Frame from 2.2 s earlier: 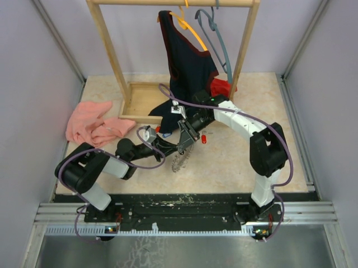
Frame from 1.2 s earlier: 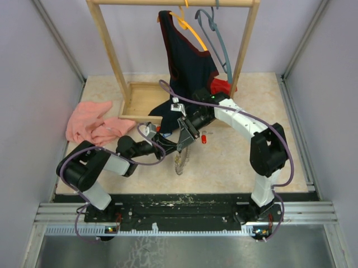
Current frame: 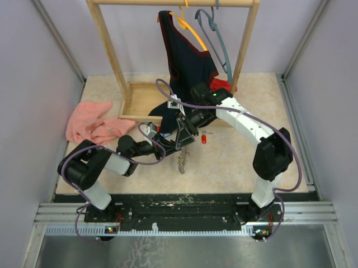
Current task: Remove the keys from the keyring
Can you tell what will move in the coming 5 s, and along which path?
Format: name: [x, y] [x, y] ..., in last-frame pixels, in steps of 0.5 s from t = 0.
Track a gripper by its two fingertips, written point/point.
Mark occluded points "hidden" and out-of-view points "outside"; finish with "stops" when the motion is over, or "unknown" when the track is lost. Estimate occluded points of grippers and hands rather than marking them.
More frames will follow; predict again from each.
robot's left gripper: [181, 148]/[181, 148] [181, 148]/[181, 148] [181, 148]/[181, 148] [180, 148]/[180, 148] [180, 148]/[180, 148] [180, 148]/[180, 148] [172, 149]/[174, 155] [171, 150]/[175, 162] [173, 146]/[177, 152] [179, 140]/[182, 142] [181, 146]/[185, 147]
robot's right gripper: [176, 148]/[175, 144] [188, 151]/[188, 144] [183, 149]/[182, 144] [182, 150]/[181, 146] [181, 152]/[181, 149] [181, 151]/[181, 150] [184, 149]/[184, 149] [187, 149]/[187, 149] stops

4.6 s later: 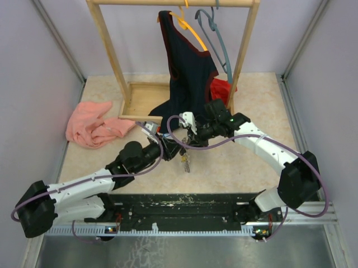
large metal keyring with yellow-tagged key: [186, 156] [186, 155] [185, 155] [185, 155] [182, 156] [181, 157] [185, 159] [187, 162] [190, 164] stops
robot's left gripper: [180, 142]/[184, 144] [182, 146]/[185, 147] [183, 147]/[184, 147] [180, 145]/[180, 145] [177, 147]/[177, 147] [178, 145]/[178, 145] [181, 141]/[181, 141] [180, 140]/[180, 140] [174, 140]/[179, 142] [181, 142]/[186, 142] [183, 146]/[187, 146]
robot's right gripper: [186, 147]/[186, 147] [186, 147]/[186, 146] [186, 147]/[186, 146] [184, 146]/[184, 145] [184, 148]/[184, 148] [186, 152]/[185, 145] [182, 148]/[181, 144] [185, 144]/[185, 139] [189, 147]/[189, 140] stops

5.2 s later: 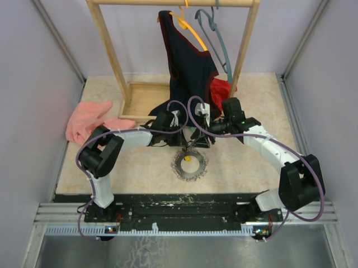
large metal keyring with yellow-tagged key: [190, 164] [190, 164] [190, 164] [186, 155] [183, 145] [182, 142] [183, 142] [185, 144] [186, 146] [188, 148] [189, 150]
robot's left gripper: [185, 145]/[187, 145] [185, 146]/[187, 146] [186, 146]/[186, 146] [186, 141]/[186, 141] [184, 137]/[184, 137] [184, 132]/[184, 132] [187, 130]/[187, 130] [190, 129]/[190, 129] [189, 129]/[189, 129] [190, 131]/[190, 131] [192, 131]/[192, 131]
robot's right gripper: [190, 145]/[191, 138] [190, 145]/[191, 138] [190, 146]/[190, 138] [190, 146]/[190, 139] [193, 148]/[192, 142] [193, 142]/[193, 137] [190, 141]/[190, 135] [190, 137]/[190, 130] [192, 133]/[193, 127] [196, 132]/[196, 128] [198, 136]/[197, 131]

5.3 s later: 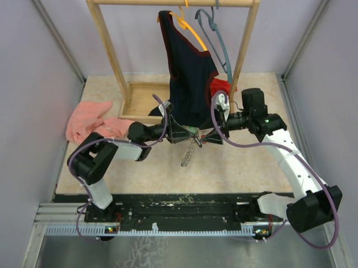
robot's left gripper: [194, 134]/[194, 134] [193, 134]/[193, 134] [191, 129]/[191, 129] [190, 128]/[190, 128] [190, 128]/[190, 128] [191, 130]/[191, 130] [191, 131]/[191, 131] [192, 132]/[192, 132] [191, 133]/[191, 133] [186, 130]/[184, 129] [175, 146]/[175, 147]
robot's right gripper: [200, 139]/[199, 128] [200, 140]/[200, 126] [195, 145]/[197, 130] [195, 141]/[197, 132] [199, 132]/[200, 128] [198, 132]/[200, 125] [197, 129]/[199, 120] [195, 136]/[194, 127] [194, 135]/[193, 134] [193, 137]/[193, 137] [193, 141]/[193, 141]

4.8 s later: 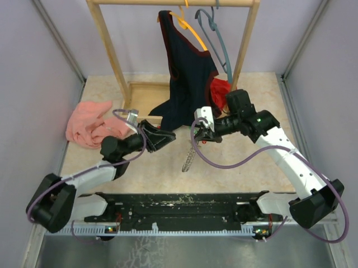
large metal keyring with yellow-tagged key: [191, 156] [190, 158] [190, 160] [193, 161] [193, 161] [193, 161] [191, 161] [192, 160] [191, 158] [192, 161] [193, 165]
robot's left gripper: [175, 135]/[175, 137] [180, 152]/[180, 153] [188, 152]/[188, 154] [190, 151]/[190, 153] [190, 149]/[190, 151] [191, 149]/[191, 152] [191, 150]/[192, 153] [192, 150]/[193, 152] [190, 146]/[190, 151] [186, 146]/[187, 150] [181, 145]/[182, 148]
robot's right gripper: [193, 140]/[193, 139] [192, 144]/[192, 143] [192, 146]/[192, 145] [192, 146]/[192, 146] [192, 147]/[192, 146] [192, 147]/[191, 146] [192, 147]/[191, 146] [191, 146]/[191, 145] [191, 146]/[191, 145] [191, 147]/[191, 146] [193, 151]/[192, 150]

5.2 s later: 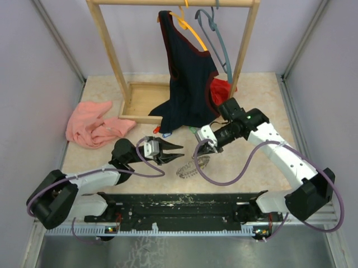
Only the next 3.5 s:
large metal keyring with yellow-tagged key: [193, 166] [192, 167] [192, 174] stops
robot's left gripper: [184, 148]/[184, 154] [188, 158]/[188, 168] [189, 156]/[189, 163] [190, 161]/[190, 166] [190, 160]/[191, 164] [191, 160]/[192, 164] [193, 162]/[193, 166] [194, 163]/[194, 163]

